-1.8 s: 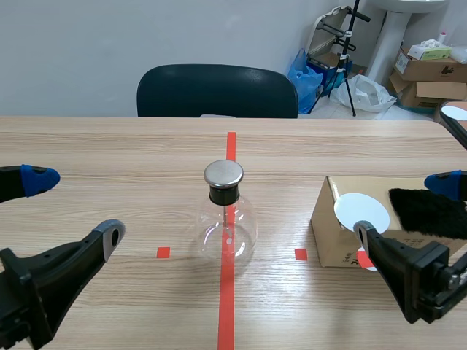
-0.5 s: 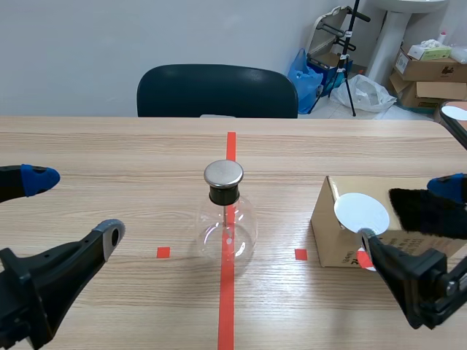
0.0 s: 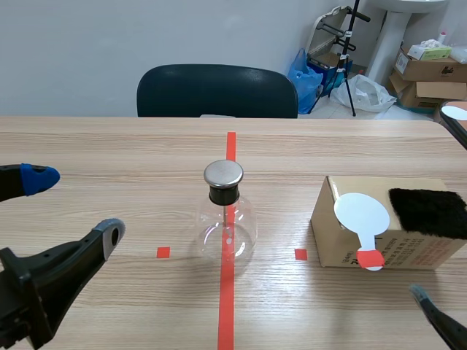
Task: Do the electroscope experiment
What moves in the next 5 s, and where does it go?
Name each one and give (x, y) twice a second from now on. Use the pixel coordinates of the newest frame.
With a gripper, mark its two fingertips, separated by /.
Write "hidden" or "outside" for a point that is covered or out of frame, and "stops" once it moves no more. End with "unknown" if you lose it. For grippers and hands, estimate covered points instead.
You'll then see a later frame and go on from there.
robot's right gripper: (415, 296)/outside (426, 314)/outside (423, 331)/outside (403, 324)/(453, 255) (375, 302)/(412, 242) (356, 285)/(389, 228) (355, 272)/(387, 215) (357, 272)/(389, 216) (358, 269)/(377, 231) (366, 251)/(366, 250) (366, 251)/(366, 250)

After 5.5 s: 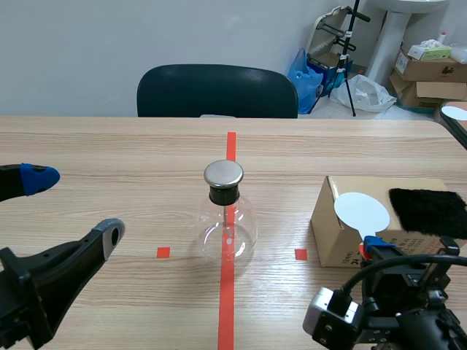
white paddle with red tape: (364, 221) (364, 221) (364, 221) (364, 221) (364, 221) (364, 221) (366, 214) (365, 178) (348, 144) (326, 150) (314, 159)
robot's left gripper: (63, 179)/(120, 223) (63, 179)/(120, 223) (63, 179)/(120, 223) (63, 179)/(120, 223) (63, 179)/(120, 223) (63, 179)/(120, 223) (63, 179)/(120, 223) (63, 179)/(120, 223) (60, 194)/(60, 194) (74, 211)/(74, 211) (150, 245)/(150, 245)
robot's right gripper: (366, 251)/(366, 250) (366, 251)/(366, 250) (366, 251)/(366, 250) (366, 251)/(366, 250) (366, 251)/(366, 250) (366, 251)/(366, 250) (369, 243)/(370, 242) (373, 204)/(374, 203) (349, 160)/(350, 160) (323, 184)/(323, 183) (314, 179)/(314, 178)

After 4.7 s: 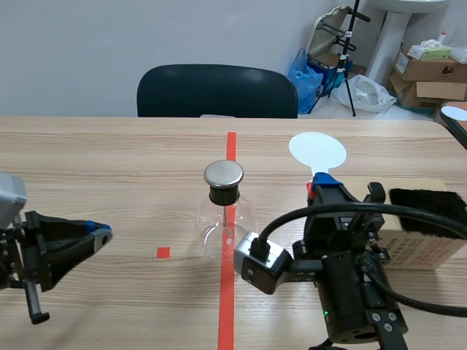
white paddle with red tape: (318, 160) (310, 158) (305, 155) (305, 155) (305, 155) (305, 155) (305, 155) (305, 155) (305, 155) (303, 155) (295, 156)
robot's left gripper: (114, 236)/(114, 236) (165, 244)/(165, 244) (186, 232)/(186, 232) (179, 240)/(179, 240) stops
robot's right gripper: (318, 186)/(319, 185) (310, 180)/(310, 179) stops

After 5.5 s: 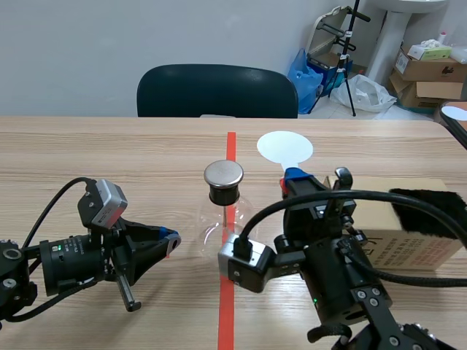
white paddle with red tape: (287, 157) (251, 165) (229, 171) (225, 172) (223, 174) (248, 167) (299, 156) (331, 155) (272, 160) (226, 171) (227, 171)
robot's right gripper: (290, 182)/(290, 181) (247, 195)/(247, 194) (240, 198)/(240, 197) (236, 200)/(236, 199) (236, 200)/(236, 199) (247, 195)/(247, 194) (313, 179)/(313, 178) (330, 179)/(330, 178) (278, 185)/(278, 184) (240, 198)/(240, 197) (240, 197)/(240, 196)

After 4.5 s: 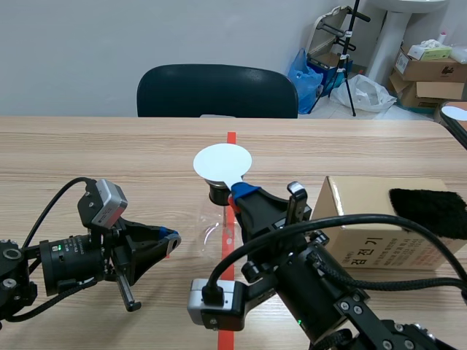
white paddle with red tape: (226, 171) (227, 171) (227, 171) (227, 171) (235, 168) (278, 158) (330, 154) (341, 154) stops
robot's right gripper: (240, 198)/(240, 197) (240, 197)/(240, 196) (240, 197)/(240, 196) (240, 197)/(240, 196) (240, 197)/(240, 196) (285, 182)/(286, 181) (330, 178)/(331, 177) (338, 178)/(338, 177) stops

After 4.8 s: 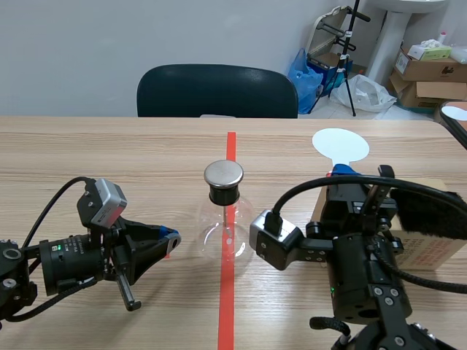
white paddle with red tape: (340, 154) (340, 154) (340, 154) (340, 154) (340, 154) (340, 154) (357, 150) (391, 157) (444, 200) (450, 205) (444, 217)
robot's left gripper: (180, 239)/(180, 239) (180, 239)/(180, 239) (180, 239)/(180, 239) (180, 239)/(180, 239) (180, 239)/(180, 239) (180, 239)/(180, 239) (180, 239)/(180, 239) (180, 238)/(180, 238) (155, 230)/(155, 230) (64, 268)/(64, 268) (28, 295)/(28, 300)
robot's right gripper: (338, 178)/(338, 177) (338, 178)/(338, 177) (338, 178)/(338, 177) (338, 178)/(338, 177) (338, 178)/(338, 177) (338, 178)/(338, 177) (346, 179)/(346, 178) (391, 180)/(391, 179) (464, 229)/(465, 228) (463, 238)/(464, 237) (459, 242)/(460, 241)

